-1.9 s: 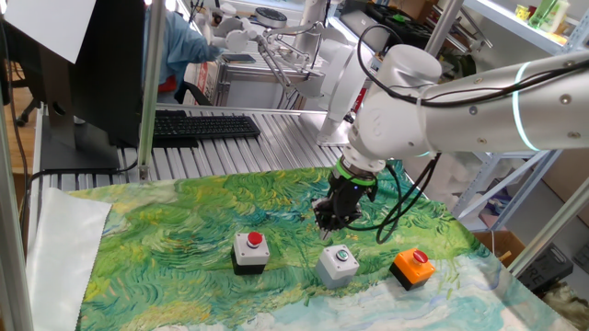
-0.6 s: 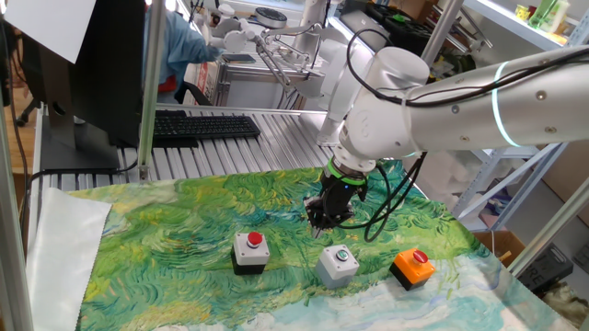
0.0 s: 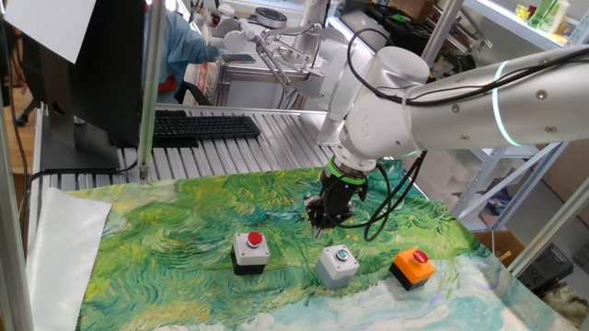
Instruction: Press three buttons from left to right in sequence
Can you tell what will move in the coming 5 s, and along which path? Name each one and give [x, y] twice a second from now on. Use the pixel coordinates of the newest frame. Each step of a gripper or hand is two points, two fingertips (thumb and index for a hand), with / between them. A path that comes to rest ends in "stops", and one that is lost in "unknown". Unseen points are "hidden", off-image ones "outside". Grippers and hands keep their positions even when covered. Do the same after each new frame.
white-gloved human hand: [223, 40]/[227, 43] [223, 40]/[227, 43] [223, 40]/[227, 43] [218, 18]/[232, 44] [230, 24]/[239, 29] [239, 24]/[248, 30] stops

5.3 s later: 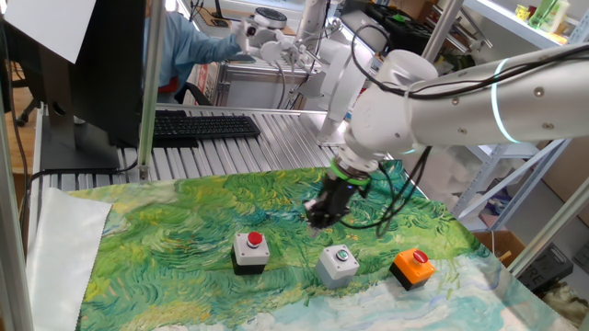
white-gloved human hand: [239, 22]/[248, 28] [227, 20]/[237, 26] [217, 18]/[227, 23] [221, 17]/[231, 21] [225, 17]/[234, 23] [226, 19]/[236, 26] [226, 21]/[236, 27] [226, 23]/[236, 29] stops
gripper: [310, 236]/[310, 236] [280, 231]/[280, 231] [241, 220]/[241, 220] [238, 206]/[238, 206] [252, 214]/[252, 214] [257, 220]/[257, 220] [262, 223]/[262, 223] [255, 231]/[255, 231] [251, 238]/[251, 238] stops

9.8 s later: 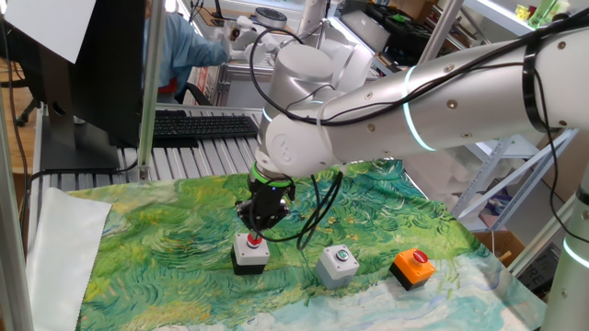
white-gloved human hand: [226, 27]/[236, 33] [230, 13]/[239, 14] [231, 6]/[241, 5] [231, 6]/[241, 5] [231, 6]/[241, 5] [231, 6]/[241, 5] [230, 9]/[240, 8] [230, 11]/[239, 11] [229, 13]/[238, 14] [232, 12]/[241, 11] [234, 9]/[243, 7]
gripper: [254, 238]/[254, 238] [254, 237]/[254, 237] [254, 237]/[254, 237] [254, 237]/[254, 237] [254, 237]/[254, 237] [254, 237]/[254, 237] [254, 235]/[254, 235] [252, 235]/[252, 235] [253, 236]/[253, 236] [261, 243]/[261, 243] [257, 254]/[257, 254]

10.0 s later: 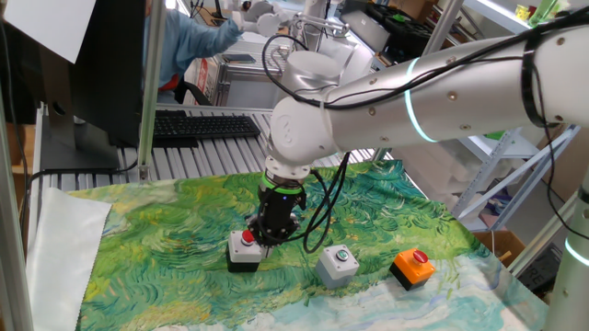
gripper: [264, 256]/[264, 256] [265, 256]/[265, 256] [266, 254]/[266, 254] [266, 254]/[266, 254] [266, 254]/[266, 254] [266, 254]/[266, 254] [266, 255]/[266, 255] [276, 257]/[276, 257] [281, 262]/[281, 262] [280, 268]/[280, 268] [278, 275]/[278, 275]

